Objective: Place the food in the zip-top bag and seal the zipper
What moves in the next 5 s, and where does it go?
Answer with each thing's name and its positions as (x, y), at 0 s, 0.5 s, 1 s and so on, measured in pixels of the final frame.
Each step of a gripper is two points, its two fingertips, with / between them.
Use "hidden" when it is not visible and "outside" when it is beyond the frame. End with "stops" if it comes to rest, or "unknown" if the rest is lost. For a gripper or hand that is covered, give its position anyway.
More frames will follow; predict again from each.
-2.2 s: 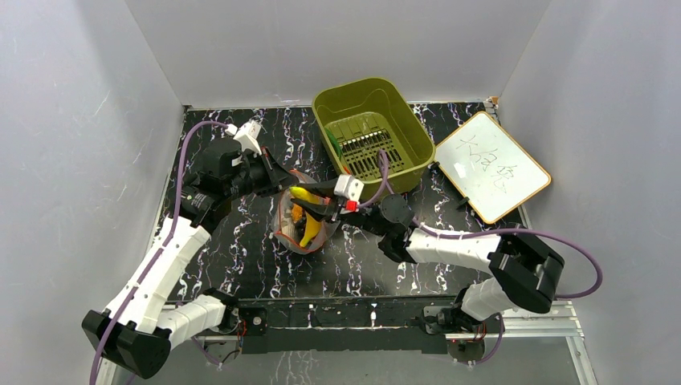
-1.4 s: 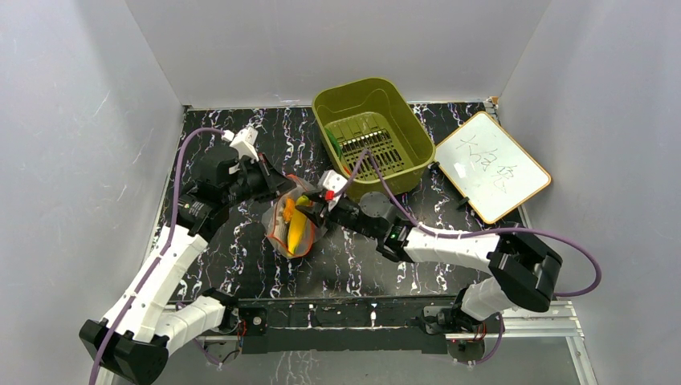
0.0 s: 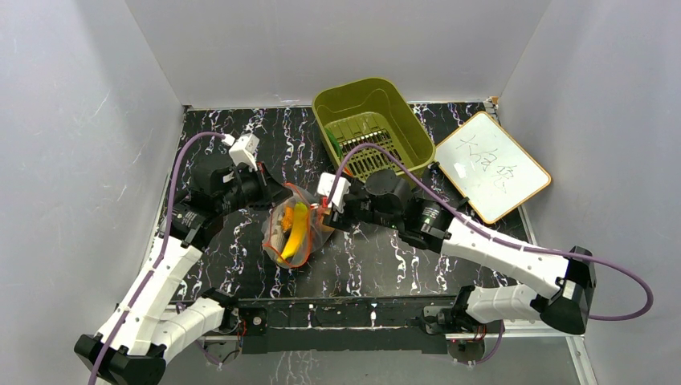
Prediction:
clear zip-top bag with orange zipper: (295, 227) (300, 231) (299, 230) (305, 227) (311, 228) (316, 225) (316, 224) (317, 224) (317, 223) (312, 221) (308, 230)
yellow banana: (297, 232) (300, 236) (300, 235) (314, 232) (325, 238) (331, 232) (332, 229) (332, 228) (331, 229) (322, 225) (315, 236)
round orange fruit: (325, 225) (333, 232) (334, 230) (335, 225) (342, 237) (344, 238) (343, 237) (343, 237) (345, 239) (345, 237) (335, 251)
robot's left gripper: (292, 192)/(292, 192) (294, 195)/(294, 195) (296, 195)/(296, 195) (293, 194)/(293, 194) (286, 197)/(293, 204) (283, 212)/(290, 227) (282, 219)/(289, 238) (282, 223)/(288, 242) (280, 221)/(280, 221) (264, 209)/(264, 209) (267, 218)/(267, 218)
robot's right gripper: (321, 213)/(326, 192) (316, 216)/(319, 199) (314, 213)/(314, 211) (329, 202)/(330, 202) (335, 209)/(336, 208) (344, 198)/(345, 198) (348, 195)/(348, 195) (348, 195)/(348, 195) (355, 196)/(355, 196) (356, 200)/(356, 199) (351, 226)/(357, 208)

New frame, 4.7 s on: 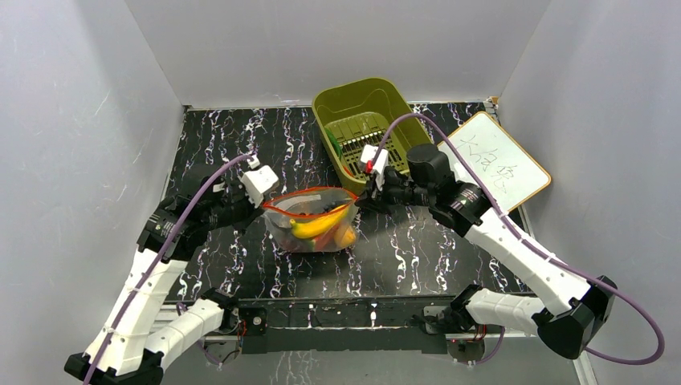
yellow banana: (319, 224) (315, 237) (315, 238) (315, 238) (317, 236) (320, 237) stops
round orange fruit: (345, 236) (334, 252) (334, 252) (334, 252) (334, 252) (339, 252) (343, 254) stops
dark grape bunch: (316, 212) (309, 231) (309, 231) (309, 231) hidden hidden (304, 233) stops
robot's left gripper: (264, 210)/(264, 210) (267, 217)/(267, 217) (268, 218)/(268, 218) (268, 218)/(268, 218) (266, 217)/(266, 217) (255, 204)/(270, 220) (283, 190)/(293, 214) (313, 188)/(317, 208) (338, 203)/(338, 219) (343, 208)/(343, 214) (340, 208)/(340, 208)
robot's right gripper: (355, 202)/(355, 201) (350, 227)/(356, 209) (345, 223)/(349, 209) (345, 227)/(349, 217) (348, 220)/(348, 220) (347, 218)/(347, 218) (340, 219)/(340, 219) (338, 220)/(338, 220) (336, 218)/(336, 218) (335, 219)/(335, 219) (339, 214)/(339, 214)

